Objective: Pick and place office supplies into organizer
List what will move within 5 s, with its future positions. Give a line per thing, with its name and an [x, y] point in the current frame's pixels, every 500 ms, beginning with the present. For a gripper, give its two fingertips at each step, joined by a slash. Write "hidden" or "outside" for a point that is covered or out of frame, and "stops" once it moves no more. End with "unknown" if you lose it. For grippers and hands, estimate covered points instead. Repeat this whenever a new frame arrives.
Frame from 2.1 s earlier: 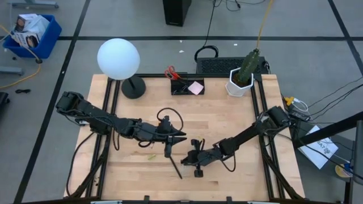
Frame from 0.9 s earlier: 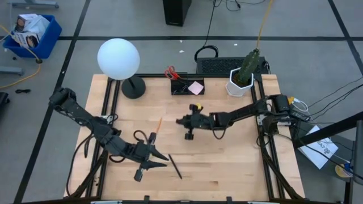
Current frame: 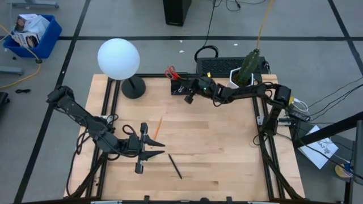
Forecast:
robot's right gripper: [184, 84]/[184, 84] [183, 83]/[183, 83] [181, 84]/[182, 83] [173, 106]/[174, 103] [177, 156]/[176, 153] [178, 167]/[179, 161] [171, 178]/[170, 168] [173, 169]/[176, 160] [175, 171]/[177, 162] [180, 169]/[182, 161] [186, 166]/[185, 158]

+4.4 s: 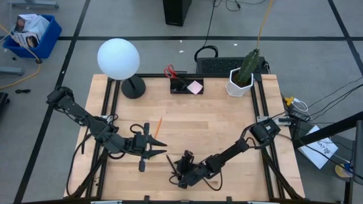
black pen: [174, 167] [176, 165] [179, 163] [180, 163] [180, 161] [180, 160] [180, 160] [180, 159] [182, 153] [183, 149] [184, 145]
robot's left gripper: [167, 146]/[167, 151] [167, 146]/[167, 151] [167, 146]/[167, 151] [167, 146]/[167, 151] [167, 146]/[167, 151] [167, 146]/[167, 151] [168, 146]/[167, 151] [168, 146]/[167, 151] [171, 146]/[171, 150] [175, 139]/[175, 143] [175, 135]/[176, 143]
robot's right gripper: [178, 170]/[179, 161] [186, 168]/[186, 159] [187, 163]/[187, 156] [190, 161]/[191, 156] [195, 161]/[195, 156] [190, 160]/[190, 155] [185, 160]/[185, 155] [186, 158]/[187, 155] [186, 157]/[186, 156] [184, 150]/[184, 149] [189, 146]/[189, 145]

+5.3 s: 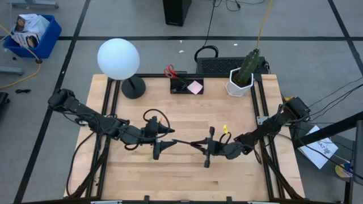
black pen: [185, 143] [184, 140] [183, 138] [182, 136] [182, 135] [180, 135] [178, 136] [178, 121] [178, 99] [178, 85] hidden
robot's left gripper: [175, 131]/[177, 142] [175, 132]/[177, 141] [176, 132]/[177, 140] [178, 133]/[179, 137] [181, 133]/[181, 134] [181, 132]/[181, 134] [179, 136]/[179, 137] [181, 124]/[181, 126] [179, 96]/[180, 97] [176, 79]/[176, 79] [177, 72]/[178, 72]
robot's right gripper: [191, 144]/[191, 143] [190, 142]/[190, 141] [187, 137]/[187, 136] [186, 136]/[186, 134] [186, 136]/[186, 135] [187, 139]/[187, 137] [190, 151]/[190, 145] [197, 165]/[197, 159] stops

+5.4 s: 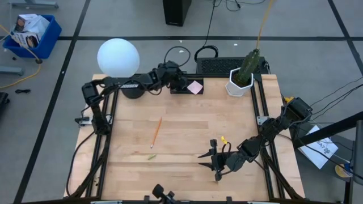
green paper clip: [152, 157] [152, 157] [152, 157] [152, 157] [152, 157] [152, 157] [152, 157] [152, 157] [152, 157] [152, 155] [154, 140]
robot's left gripper: [179, 70]/[180, 71] [180, 69]/[183, 70] [181, 77]/[185, 79] [171, 87]/[174, 90] [162, 111]/[164, 115] [158, 122]/[159, 126] [154, 127]/[154, 131] stops
robot's right gripper: [199, 163]/[198, 158] [199, 163]/[198, 158] [199, 164]/[198, 158] [200, 168]/[199, 163] [190, 167]/[189, 161] [168, 162]/[166, 157] [158, 157]/[156, 151] [154, 158]/[153, 153] [153, 159]/[151, 154] [152, 155]/[152, 155] [152, 147]/[152, 146]

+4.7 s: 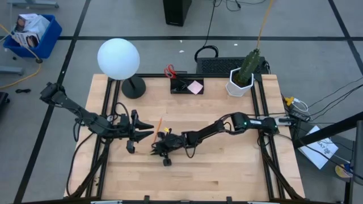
green paper clip: [151, 153] [156, 131] [169, 98] [177, 86] [180, 86] [181, 87] hidden [183, 87] stops
robot's left gripper: [154, 127]/[154, 132] [154, 127]/[154, 132] [154, 127]/[154, 132] [156, 126]/[156, 131] [158, 126]/[158, 130] [158, 126]/[158, 131] [157, 132]/[159, 135] [155, 136]/[157, 139] stops
robot's right gripper: [151, 154]/[151, 153] [156, 135]/[156, 135] [173, 101]/[174, 101] [180, 86]/[180, 86] [180, 86]/[181, 85] [178, 90]/[180, 86] [177, 109]/[178, 104] [189, 131]/[189, 125] [195, 133]/[195, 127] stops

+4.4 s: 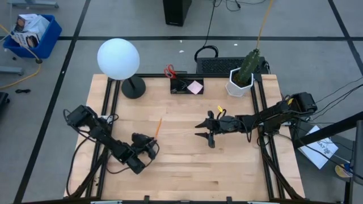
orange pencil: [157, 133] [158, 133] [160, 133] [162, 133] [170, 138] [177, 144] [179, 148] [180, 151] [179, 146] [181, 144] [182, 143]
robot's left gripper: [154, 138]/[157, 140] [156, 137]/[159, 139] [155, 135]/[157, 137] [157, 137]/[158, 137] [164, 142]/[164, 142] [171, 146]/[171, 147] [173, 148]/[174, 150] [176, 149]/[177, 152] [175, 145]/[175, 150] [176, 141]/[177, 146] [176, 137]/[178, 146]
robot's right gripper: [195, 133]/[195, 127] [195, 134]/[195, 128] [195, 134]/[195, 128] [195, 135]/[195, 129] [199, 144]/[199, 138] [196, 148]/[195, 142] [192, 146]/[192, 140] [188, 149]/[187, 144] [189, 147]/[189, 147] [187, 146]/[187, 145] [186, 144]/[186, 144]

